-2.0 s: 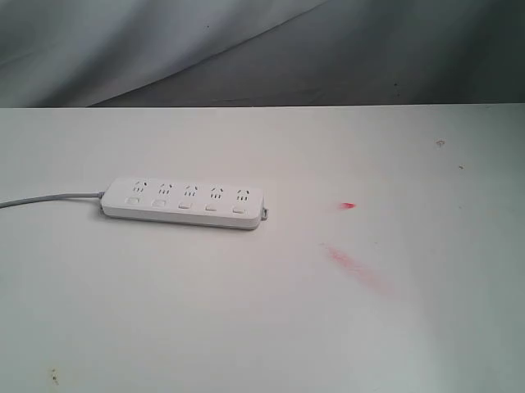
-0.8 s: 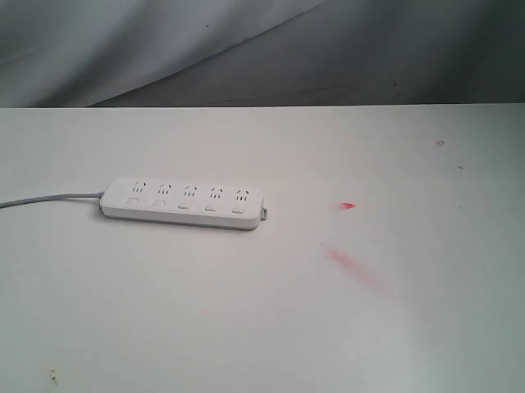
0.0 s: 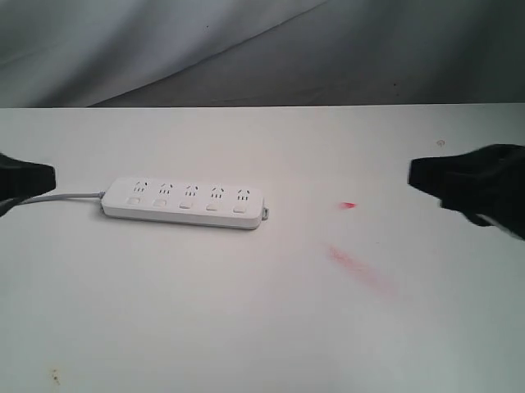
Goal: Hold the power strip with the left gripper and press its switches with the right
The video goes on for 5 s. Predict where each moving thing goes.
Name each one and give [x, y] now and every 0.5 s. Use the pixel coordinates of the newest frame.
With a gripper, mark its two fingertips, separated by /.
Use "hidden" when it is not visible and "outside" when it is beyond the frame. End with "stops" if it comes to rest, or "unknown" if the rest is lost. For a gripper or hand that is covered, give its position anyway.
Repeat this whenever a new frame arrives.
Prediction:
robot's left gripper: [83, 187]/[83, 187] [160, 184]/[160, 184] [152, 193]/[152, 193] [157, 195]/[157, 195] [158, 199]/[158, 199] stops
robot's right gripper: [421, 172]/[421, 172] [281, 184]/[281, 184] [255, 182]/[255, 182] [241, 192]/[241, 192] [243, 205]/[243, 205] [238, 214]/[238, 214] [240, 212]/[240, 212] [241, 214]/[241, 214] [243, 218]/[243, 218] [245, 220]/[245, 220] [242, 204]/[242, 204]

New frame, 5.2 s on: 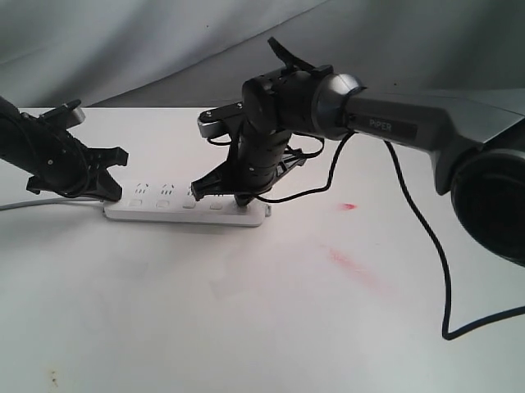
robot's right gripper: [236, 201]/[236, 201] [211, 196]/[211, 196] [214, 204]/[214, 204] [218, 209]/[218, 209] [215, 199]/[215, 199] [190, 193]/[190, 193] [186, 197]/[186, 197] [184, 206]/[184, 206] [185, 212]/[185, 212] [180, 185]/[180, 185] [194, 191]/[194, 191]

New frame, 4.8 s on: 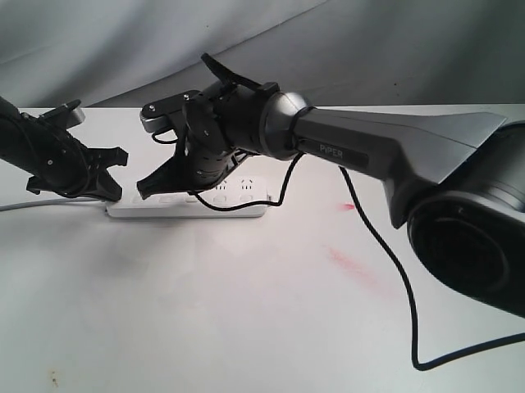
robot's left gripper: [158, 200]/[158, 200] [158, 200]/[158, 200] [158, 200]/[158, 200] [158, 200]/[158, 200] [158, 200]/[158, 200] [158, 200]/[158, 200] [159, 202]/[159, 202] [115, 165]/[115, 165] [45, 159]/[45, 159] outside outside
robot's right gripper: [188, 185]/[188, 185] [191, 191]/[191, 191] [188, 188]/[188, 188] [188, 196]/[188, 196] [191, 202]/[191, 202] [190, 155]/[190, 155] [258, 224]/[258, 224] [340, 189]/[340, 189] [501, 254]/[501, 254] outside outside

